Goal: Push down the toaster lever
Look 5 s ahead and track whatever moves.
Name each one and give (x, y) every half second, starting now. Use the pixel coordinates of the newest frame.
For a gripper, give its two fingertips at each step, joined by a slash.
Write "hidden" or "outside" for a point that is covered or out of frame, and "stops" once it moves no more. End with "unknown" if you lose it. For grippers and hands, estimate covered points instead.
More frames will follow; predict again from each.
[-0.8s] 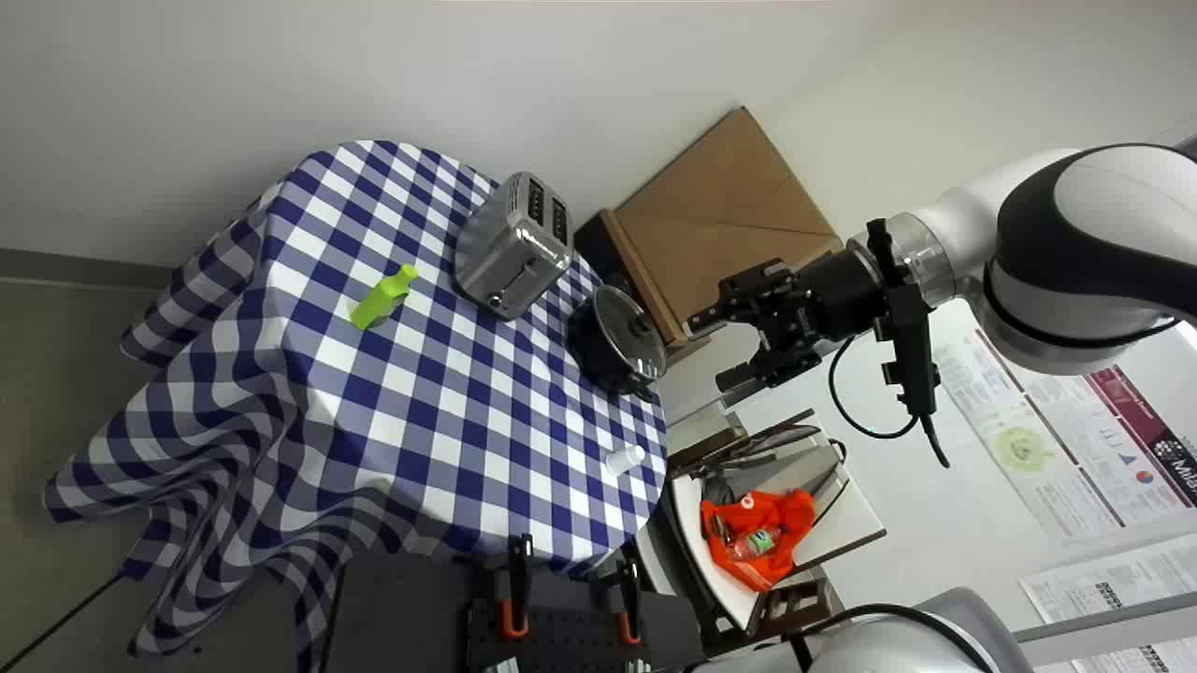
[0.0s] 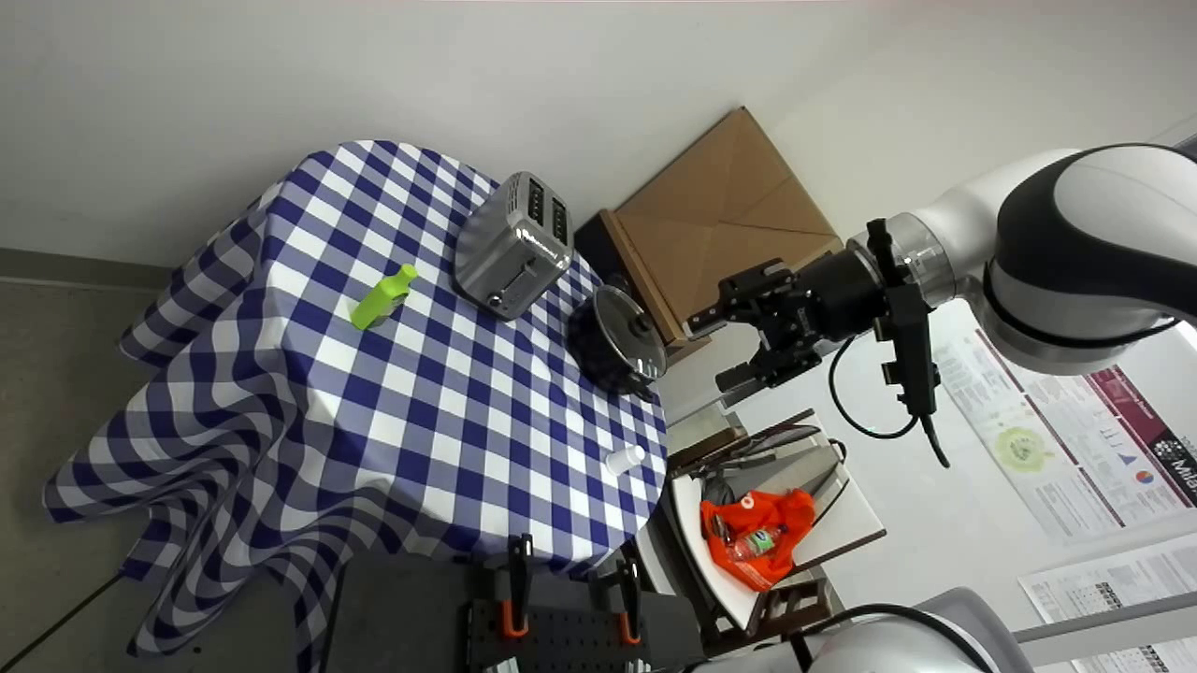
gripper: (718, 382)/(686, 334) (723, 366)/(690, 327) (708, 324)/(669, 298) (662, 297)/(622, 274) (626, 274)/(586, 251) (590, 253)/(556, 234) (562, 245)/(551, 239) (554, 261)/(554, 261) (549, 265)/(549, 265) (541, 267)/(541, 267) (529, 268)/(528, 268)

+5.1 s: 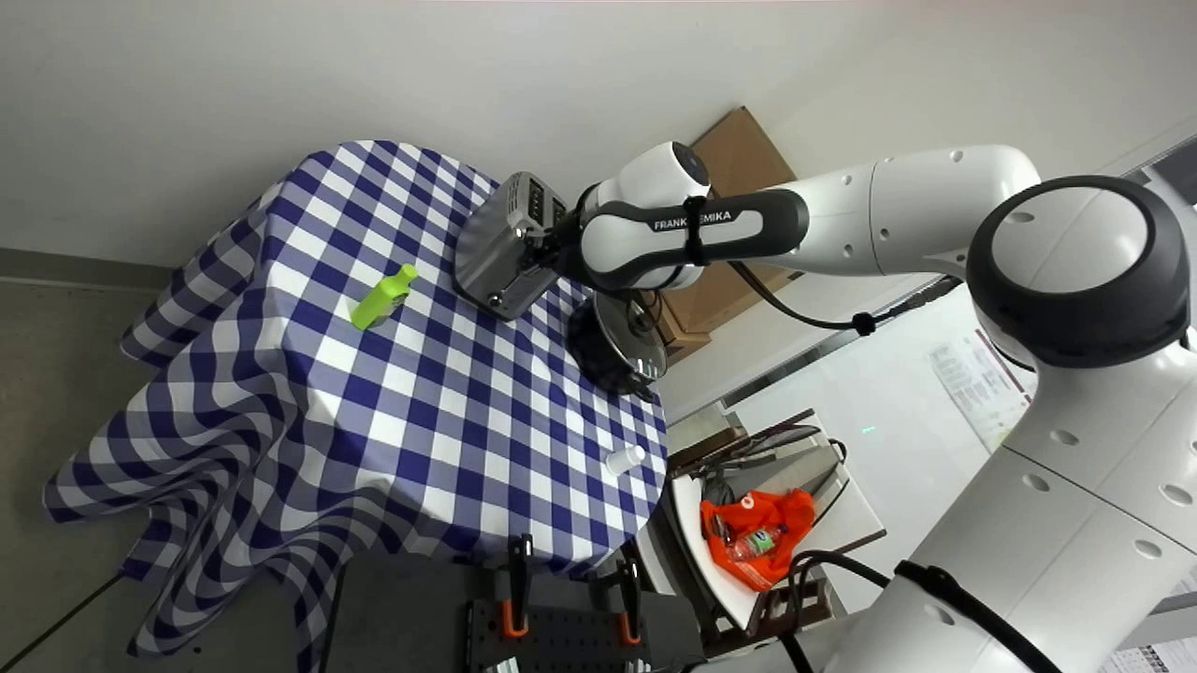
toaster lever: (526, 269) (516, 279) (509, 286) stops
gripper: (527, 269)/(526, 269) (519, 279)/(518, 279) (510, 285)/(510, 285) (508, 287)/(507, 287) (506, 287)/(506, 287) (493, 291)/(492, 291) (533, 306)/(532, 306) (586, 308)/(581, 304) (619, 319)/(595, 294) (667, 352)/(631, 317) (700, 362)/(662, 330)

